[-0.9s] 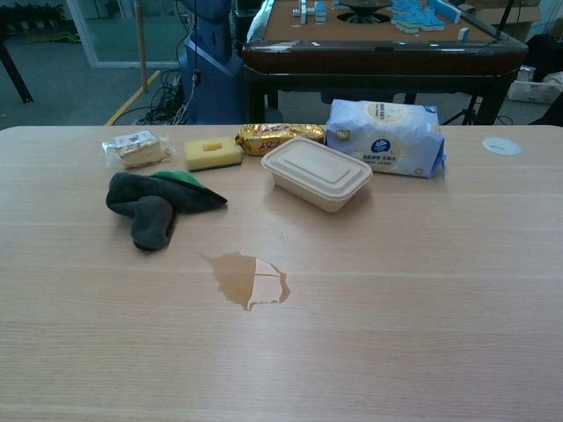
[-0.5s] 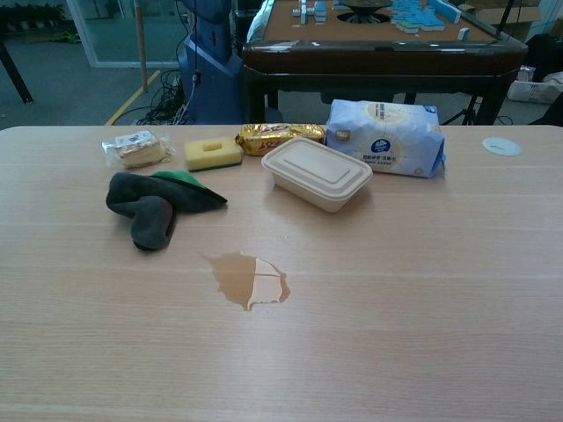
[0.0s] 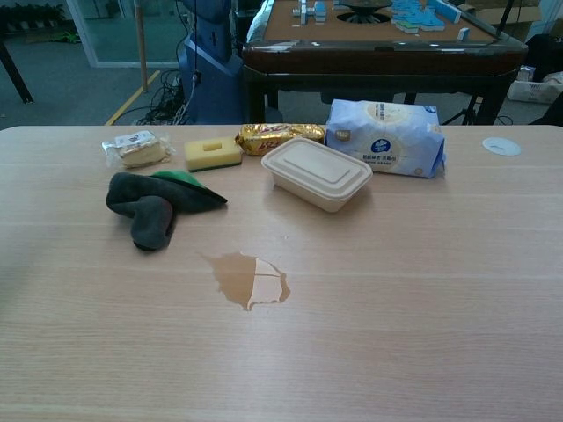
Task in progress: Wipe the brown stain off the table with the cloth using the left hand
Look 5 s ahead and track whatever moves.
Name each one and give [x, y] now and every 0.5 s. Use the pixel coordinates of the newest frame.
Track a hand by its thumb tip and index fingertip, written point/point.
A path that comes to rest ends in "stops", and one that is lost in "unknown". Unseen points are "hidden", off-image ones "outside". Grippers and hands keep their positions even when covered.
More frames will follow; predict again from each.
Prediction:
dark grey and green cloth: [159, 203] [159, 203] [159, 203] [159, 203] [160, 205] [147, 216] [169, 242] [223, 281] [252, 284] [211, 253] [204, 261]
left robot hand: outside [82, 186]/[128, 123] [107, 190]/[150, 134] [134, 202]/[175, 153] [146, 215]/[185, 173] [151, 221]/[167, 191] [174, 247]/[188, 213] [227, 289]/[242, 253] [259, 290]/[273, 255] [217, 260]/[231, 229] [208, 269]/[225, 239]

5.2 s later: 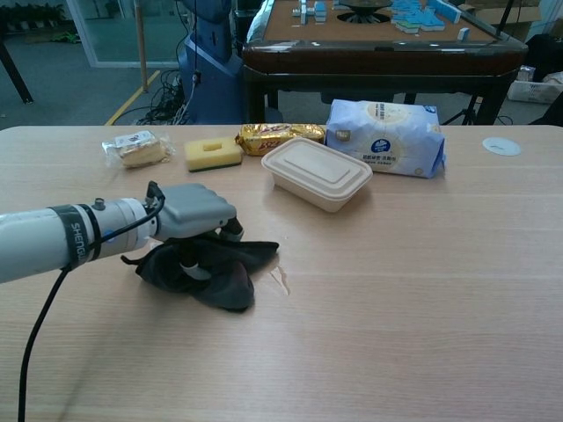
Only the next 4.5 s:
dark grey and green cloth: [207, 268] [236, 295] [203, 248] [201, 257] [250, 321] [211, 256] [157, 208] [157, 202] stops
left robot hand: [209, 277]/[229, 246] [238, 303]/[259, 273] [209, 256]/[224, 228] [207, 265]/[223, 235] [253, 328]/[275, 294] [216, 263]/[232, 234] [163, 214]/[176, 186] [155, 186]/[185, 122] [109, 161]/[129, 86] outside

